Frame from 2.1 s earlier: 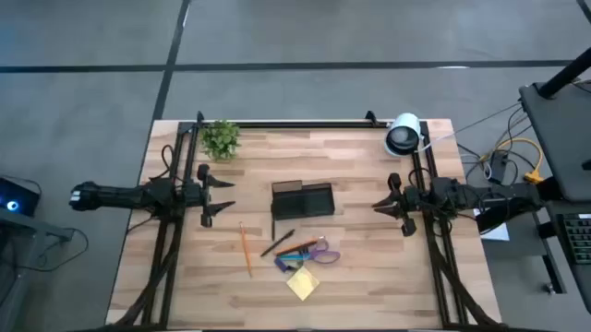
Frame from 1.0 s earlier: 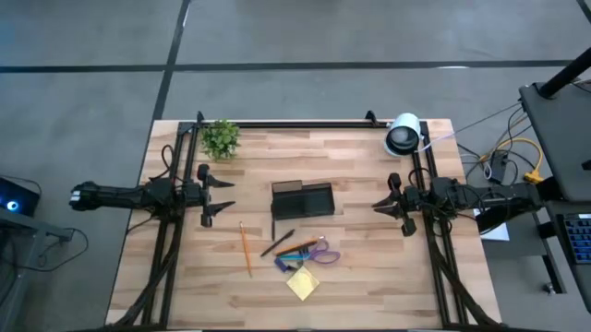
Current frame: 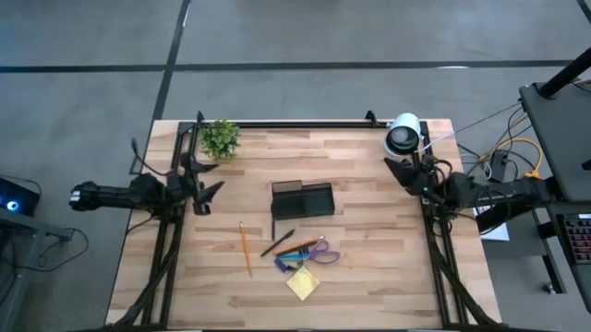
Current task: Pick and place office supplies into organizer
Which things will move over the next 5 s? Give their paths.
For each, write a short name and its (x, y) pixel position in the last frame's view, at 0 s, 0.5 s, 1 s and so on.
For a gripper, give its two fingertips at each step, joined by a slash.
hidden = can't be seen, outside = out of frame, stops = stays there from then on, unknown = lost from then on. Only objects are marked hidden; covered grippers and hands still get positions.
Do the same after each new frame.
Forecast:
robot's left gripper: (218, 165)/(222, 181) (203, 155)/(193, 162) (197, 152)/(188, 159) (200, 153)/(193, 162) (225, 170)/(223, 180) (227, 172)/(226, 182) (231, 174)/(230, 184) stops
robot's right gripper: (383, 160)/(383, 159) (372, 146)/(371, 145) (325, 142)/(326, 140) (330, 212)/(331, 208) (312, 246)/(312, 235) (302, 249)/(302, 239) (302, 248)/(302, 243) (292, 232)/(292, 232) (290, 207)/(290, 207) (291, 209)/(295, 206) (306, 257)/(305, 245)

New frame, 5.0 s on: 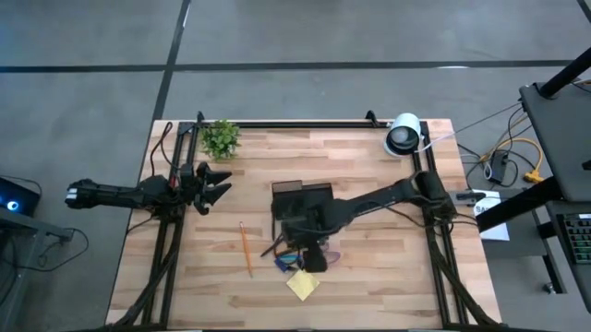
purple scissors: (315, 254) (315, 254) (314, 253) (314, 253) (313, 243) (313, 238) (313, 238) (313, 238) hidden hidden (313, 238)
black binder clip: (301, 264) hidden hidden hidden hidden hidden hidden (300, 209) (300, 209) (300, 209) hidden
orange pencil: (299, 246) (299, 246) (299, 246) (299, 246) (297, 238) (295, 233) (295, 233) hidden (295, 233) stops
robot's right gripper: (306, 257)/(305, 245) (303, 269)/(305, 259) (298, 271)/(302, 262) (300, 264)/(300, 263) (293, 225)/(293, 225) (292, 213)/(292, 213) (292, 235)/(293, 226) (293, 270)/(292, 258) (288, 270)/(289, 259) (294, 267)/(295, 262) (293, 230)/(293, 230)

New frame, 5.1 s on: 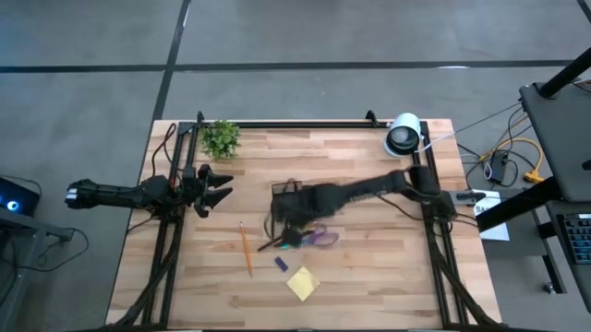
robot's left gripper: (233, 178)/(232, 189) (233, 178)/(232, 189) (233, 179)/(232, 189) (236, 187)/(234, 197) (236, 189)/(234, 200) (237, 190)/(235, 201) (237, 190)/(235, 201) (236, 189)/(235, 201) (235, 186)/(233, 197) stops
robot's right gripper: (292, 219)/(292, 219) (292, 214)/(294, 210) (289, 249)/(292, 238) (274, 262)/(280, 252) (278, 263)/(284, 253) (276, 266)/(282, 255) (281, 268)/(284, 262) (283, 265)/(284, 262) (282, 209)/(284, 206) (284, 211)/(284, 208) (296, 213)/(297, 203)

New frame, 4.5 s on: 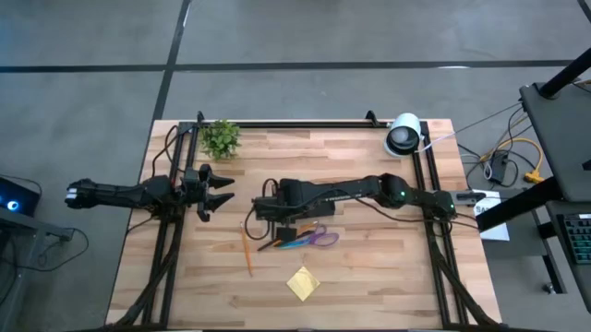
purple scissors: (313, 238) (313, 238) (313, 238) (313, 238) (313, 238) (313, 237) (312, 233) (302, 221) (290, 202) (311, 197) (314, 200)
robot's left gripper: (234, 182)/(234, 194) (234, 182)/(234, 194) (234, 182)/(234, 194) (234, 182)/(234, 194) (234, 182)/(234, 194) (234, 179)/(234, 191) (233, 177)/(234, 189) (228, 171)/(229, 182) (224, 165)/(223, 175) stops
robot's right gripper: (284, 211)/(284, 208) (296, 213)/(297, 203) (305, 231)/(304, 218) (325, 239)/(323, 229) (324, 241)/(322, 232) (325, 239)/(323, 232) (324, 234)/(323, 232) (327, 221)/(328, 218) (306, 210)/(308, 208) (323, 204)/(326, 204) (318, 211)/(321, 212)

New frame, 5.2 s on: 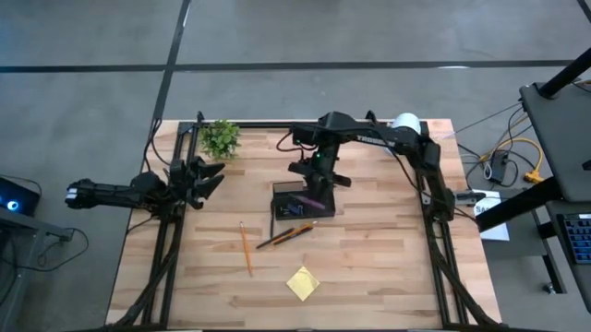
purple scissors: (308, 201) (307, 195) (301, 201) (301, 200) (301, 200) hidden hidden (277, 187) (274, 190) stops
robot's right gripper: (311, 205)/(314, 206) (305, 193)/(308, 195) (295, 193)/(304, 197) (305, 191)/(308, 188) (324, 203)/(323, 191) (312, 205)/(314, 194) (303, 186)/(304, 184) (285, 184)/(286, 180) (314, 211)/(311, 201) (306, 238)/(302, 229) (305, 241)/(304, 233)

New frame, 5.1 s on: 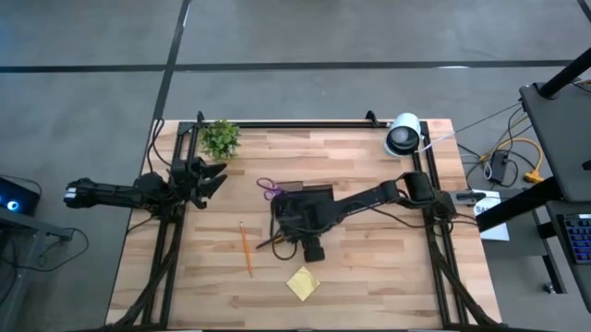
robot's right gripper: (305, 241)/(303, 234) (301, 236)/(299, 229) (309, 236)/(308, 231) (312, 240)/(311, 236) (316, 230)/(316, 230) (317, 171)/(317, 171) (320, 165)/(320, 165) (315, 173)/(315, 173) (299, 178)/(297, 175) (294, 183)/(292, 179) (297, 232)/(299, 229)

